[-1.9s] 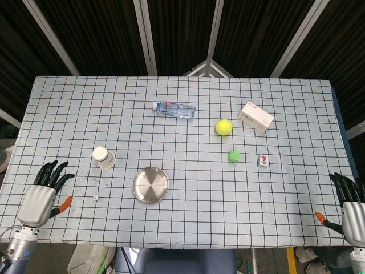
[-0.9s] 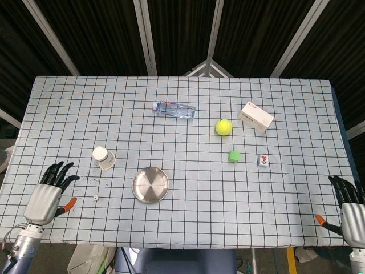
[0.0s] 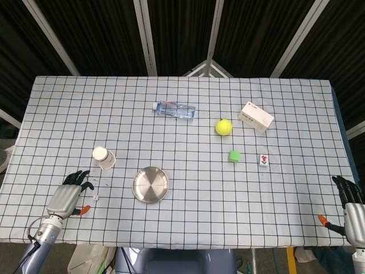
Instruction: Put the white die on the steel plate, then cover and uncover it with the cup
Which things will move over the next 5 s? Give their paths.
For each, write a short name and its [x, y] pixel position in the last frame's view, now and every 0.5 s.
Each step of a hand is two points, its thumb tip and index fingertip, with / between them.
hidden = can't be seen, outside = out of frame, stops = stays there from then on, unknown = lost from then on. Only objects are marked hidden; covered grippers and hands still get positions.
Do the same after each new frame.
small white die: [96, 197] [96, 197] [96, 197] [96, 198] [96, 199] [96, 201] [109, 196] [145, 191] [155, 187] [147, 186] [149, 186]
left robot hand: [90, 207]/[93, 189] [92, 203]/[94, 190] [94, 202]/[96, 193] [95, 201]/[97, 194] [96, 202]/[98, 196] [97, 204]/[98, 198] [109, 199]/[110, 193] [146, 195]/[147, 189] [156, 190]/[157, 184] [147, 189]/[149, 183] [151, 194]/[161, 164]

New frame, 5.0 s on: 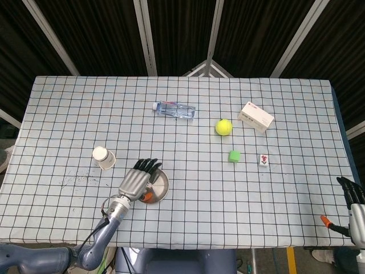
white paper cup: [104, 158] [104, 158] [104, 158] [104, 158] [104, 158] [104, 158] [104, 158] [105, 158] [106, 158] [114, 159] [130, 166]
left robot hand: [151, 194]/[161, 164] [130, 178]/[139, 148] [110, 167]/[117, 138] [98, 166]/[106, 140] [98, 166]/[106, 141] [100, 165]/[107, 142] [99, 164]/[106, 143] [100, 163]/[106, 146] [102, 162]/[107, 148] [109, 164]/[114, 149] [124, 171]/[131, 156]

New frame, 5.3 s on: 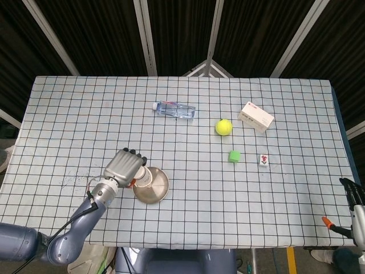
white paper cup: [141, 175] [148, 181] [152, 182] [151, 179] [148, 175] [151, 185] [147, 187] [143, 179] [147, 172] [151, 177] [147, 178]
round steel plate: [151, 185] [151, 185] [151, 185] [150, 184] [148, 182] [149, 185] [149, 186] [147, 184] [146, 179] [149, 177] [151, 178]
left robot hand: [135, 180]/[144, 164] [143, 185]/[151, 170] [148, 186]/[156, 172] [146, 185]/[156, 170] [143, 181]/[155, 166] [148, 190]/[156, 176] [143, 192]/[152, 178] [138, 184]/[150, 169] [141, 177]/[158, 161] [146, 183]/[162, 169] [142, 184]/[154, 170]
right robot hand: [323, 217]/[340, 179] [325, 217]/[344, 179] [327, 218]/[346, 180] [328, 219]/[348, 180] [328, 219]/[348, 180] [329, 220]/[348, 181] [329, 220]/[349, 181] [329, 220]/[349, 182] [328, 220]/[347, 182] stops

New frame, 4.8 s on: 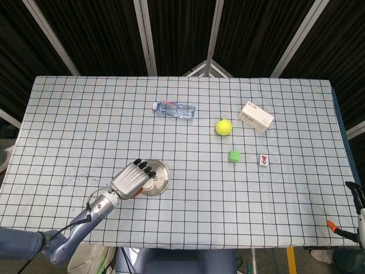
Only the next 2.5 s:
white paper cup: [147, 182] [147, 173] [139, 170] [93, 152] [90, 156] [91, 159]
left robot hand: [142, 189]/[155, 174] [143, 180]/[153, 165] [134, 177]/[142, 161] [89, 160]/[94, 144] [87, 162]/[91, 146] [83, 174]/[89, 147]
right robot hand: [327, 221]/[346, 182] [327, 221]/[344, 182] [326, 221]/[343, 182] [325, 221]/[342, 182] [322, 221]/[338, 182] [320, 221]/[336, 182]

